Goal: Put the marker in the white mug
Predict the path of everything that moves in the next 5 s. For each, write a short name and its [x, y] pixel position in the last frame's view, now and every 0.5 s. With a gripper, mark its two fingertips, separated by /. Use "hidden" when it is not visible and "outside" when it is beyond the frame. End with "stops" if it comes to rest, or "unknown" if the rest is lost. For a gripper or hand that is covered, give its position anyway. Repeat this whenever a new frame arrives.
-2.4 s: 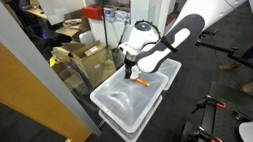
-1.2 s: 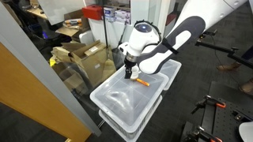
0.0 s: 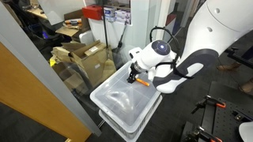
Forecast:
gripper: [131, 68]/[128, 79] [136, 71]/[131, 83] [138, 70]/[133, 81] [141, 68]/[135, 77] [142, 64]/[135, 72] [143, 68]/[137, 76] [146, 71]/[140, 78] [144, 67]/[138, 74] [144, 69]/[138, 76] [144, 70]/[138, 76] [145, 74]/[139, 80]

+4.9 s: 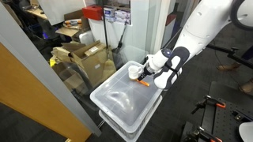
gripper: [145, 73]/[139, 79] [146, 76]/[140, 82] [146, 76]/[141, 82] [146, 78]/[140, 84] [144, 79]/[139, 85] [141, 81]/[139, 83] [140, 82]/[139, 83] [140, 82]/[139, 83] [140, 79]/[139, 81] [142, 74]/[141, 76] [142, 68]/[141, 70]

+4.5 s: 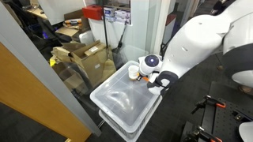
orange marker: [143, 77] hidden hidden hidden [142, 58] [140, 54] [136, 51] [132, 52] hidden hidden hidden
gripper: [142, 75]/[140, 76] [142, 68]/[141, 70] [143, 63]/[142, 65] [142, 60]/[140, 62] [142, 52]/[140, 54] [140, 47]/[138, 49] [135, 45]/[133, 46] [129, 46]/[127, 47] [130, 53]/[128, 54] [134, 58]/[130, 60] [135, 57]/[127, 62]

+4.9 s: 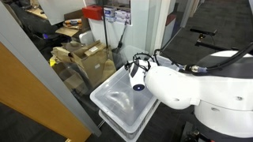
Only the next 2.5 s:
gripper: [135, 57]/[128, 61] [134, 55]/[126, 62] [135, 54]/[126, 61] [133, 55]/[126, 63] [129, 58]/[122, 66] [132, 57]/[126, 66]

